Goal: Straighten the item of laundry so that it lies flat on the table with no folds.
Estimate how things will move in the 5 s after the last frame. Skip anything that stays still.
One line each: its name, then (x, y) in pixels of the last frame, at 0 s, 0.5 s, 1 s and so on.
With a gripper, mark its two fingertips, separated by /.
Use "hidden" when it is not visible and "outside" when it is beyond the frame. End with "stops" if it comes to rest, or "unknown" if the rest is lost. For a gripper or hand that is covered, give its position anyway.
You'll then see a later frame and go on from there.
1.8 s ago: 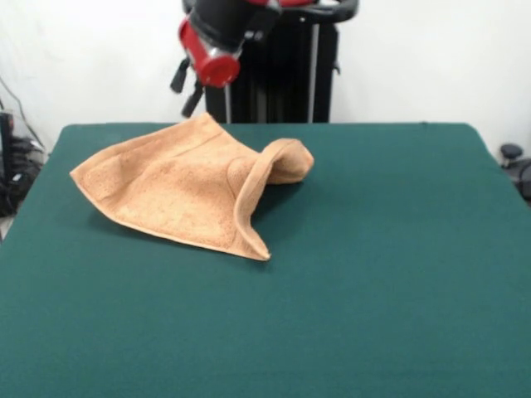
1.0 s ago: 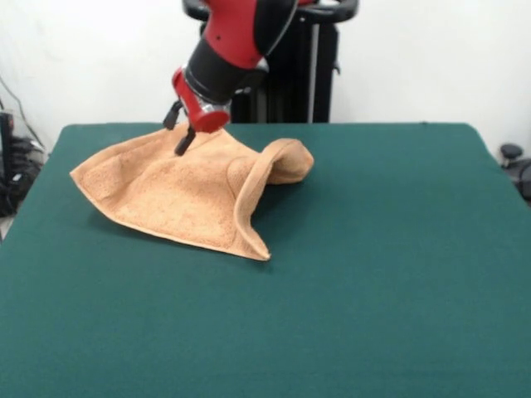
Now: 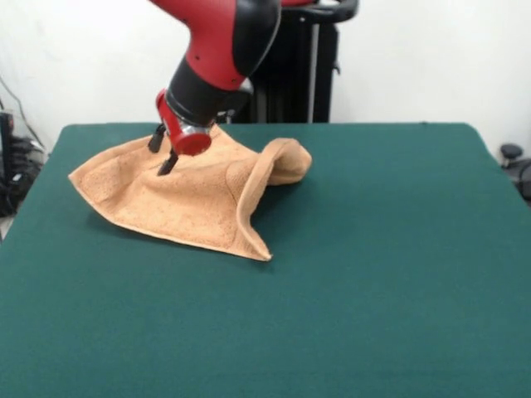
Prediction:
orange towel: (195, 187) (192, 190) (192, 198) (198, 211) (202, 216) (203, 220) (212, 228) (217, 233) (217, 233) (222, 233) (230, 233)
gripper: (158, 177)/(151, 158) (155, 190)/(148, 170) (158, 195)/(152, 176) (170, 210)/(164, 192) (182, 223)/(175, 206) (193, 247)/(185, 229) (226, 254)/(217, 236) (247, 258)/(237, 240) (249, 261)/(240, 243) (278, 264)/(268, 245) (347, 256)/(334, 236)

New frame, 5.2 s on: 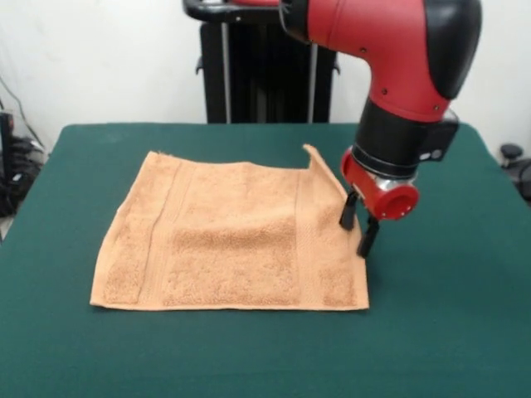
gripper: (360, 254)/(347, 233) (356, 253)/(344, 233) (332, 222)/(323, 203) (320, 196)/(313, 178) (322, 192)/(317, 174) (325, 202)/(322, 184) (314, 219)/(312, 200) (311, 221)/(308, 203) (318, 220)/(315, 201) (313, 202)/(311, 183) (171, 136)/(172, 117)

